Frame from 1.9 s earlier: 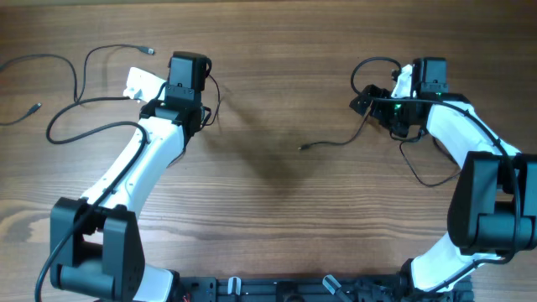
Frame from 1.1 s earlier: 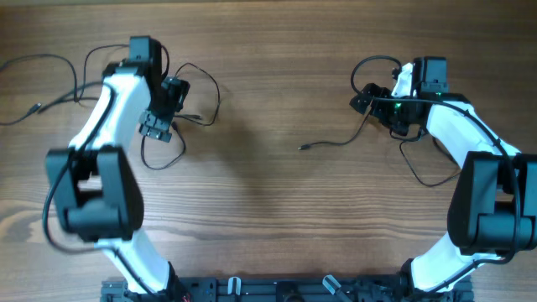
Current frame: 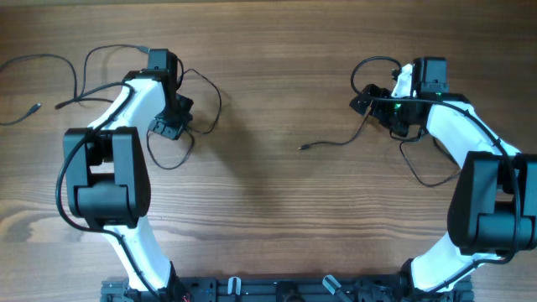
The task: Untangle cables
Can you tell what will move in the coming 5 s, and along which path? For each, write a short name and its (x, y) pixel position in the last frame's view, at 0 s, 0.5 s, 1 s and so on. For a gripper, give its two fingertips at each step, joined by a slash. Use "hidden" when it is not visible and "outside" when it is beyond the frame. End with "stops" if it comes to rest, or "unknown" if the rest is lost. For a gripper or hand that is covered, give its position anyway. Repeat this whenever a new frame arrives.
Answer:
short black cable: (185, 119) (123, 145) (61, 172) (12, 194) (14, 199) stops
black USB cable with silver plug: (394, 138) (394, 138) (394, 138) (394, 138) (394, 138) (394, 138) (394, 138) (394, 138) (379, 134) (327, 133) (317, 143)
robot's left gripper: (181, 129)/(181, 128) (101, 138)/(101, 137) outside outside outside (35, 123)/(28, 77) (119, 102)/(138, 63) (141, 108)/(166, 72) stops
robot's right gripper: (352, 103)/(380, 120) (352, 104)/(380, 120) (352, 104)/(380, 120) (352, 104)/(380, 120) (352, 107)/(380, 123) (352, 105)/(380, 121) (405, 80)/(443, 99) (415, 111)/(448, 131) (406, 119)/(409, 121) (325, 109)/(326, 109) (347, 94)/(380, 96)

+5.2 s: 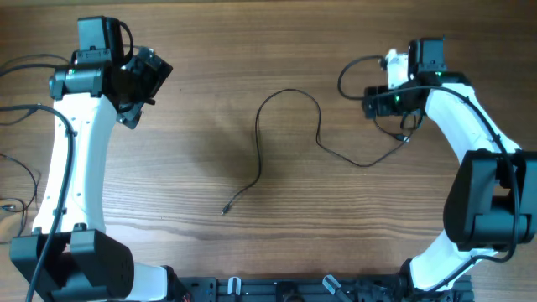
black USB cable with silver plug: (317, 143) (317, 143) (304, 141) (283, 145) (274, 148) (274, 149) (272, 151) (266, 148) (254, 148) (249, 149) (249, 149)
robot's left gripper: (140, 108)/(165, 72) (140, 109)/(165, 72) (152, 124)/(179, 90) (162, 130)/(187, 96) (143, 136)/(162, 98) (153, 135)/(175, 98) (147, 136)/(170, 100) (145, 137)/(168, 101) (135, 147)/(159, 111) (180, 145)/(207, 113) (230, 177)/(260, 164)
robot's right gripper: (364, 105)/(395, 102) (372, 131)/(386, 126) (351, 89)/(351, 88) (269, 129)/(269, 129) (240, 162)/(266, 138) (280, 128)/(317, 123) (260, 147)/(294, 145) (235, 164)/(268, 156) (231, 158)/(238, 155) (302, 75)/(344, 74) (363, 64)/(405, 76)

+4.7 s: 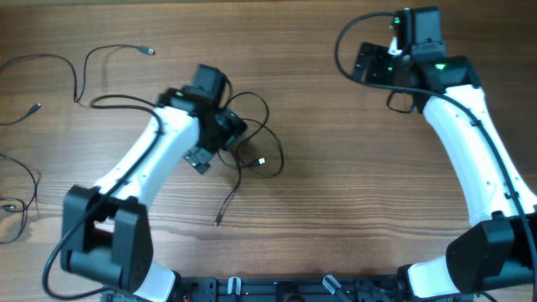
black USB cable with silver plug: (249, 149) (249, 149) (249, 149) (230, 155) (150, 160) (102, 163) stops
robot's left gripper: (210, 163)/(240, 136) (228, 180)/(258, 164) (223, 173)/(251, 149) (215, 166)/(215, 166) (107, 155)/(107, 155) (104, 139)/(91, 99) (101, 120)/(136, 90) (85, 224)/(135, 200) outside/(145, 300) outside outside

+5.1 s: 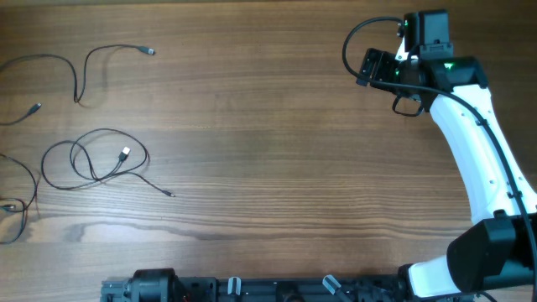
robot's left gripper: outside (83, 274)/(132, 259) (103, 178)/(145, 164) (122, 161)/(161, 150) (132, 163)/(169, 152) (142, 164)/(181, 157) stops

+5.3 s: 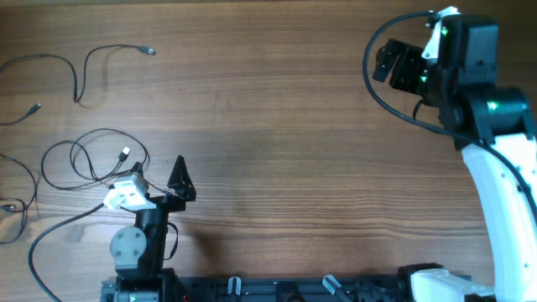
robot's right gripper: (380, 53)/(426, 66) (415, 56)/(467, 68) (482, 144)/outside (435, 142)/(481, 151) (421, 142)/(452, 153) (401, 148)/(436, 157) (394, 149)/(431, 155) stops

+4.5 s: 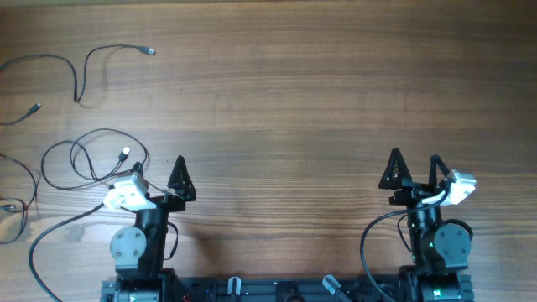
robot's right gripper: (396, 149)/(432, 156) (396, 149)/(432, 156) (392, 151)/(434, 154) (386, 154)/(431, 152) stops

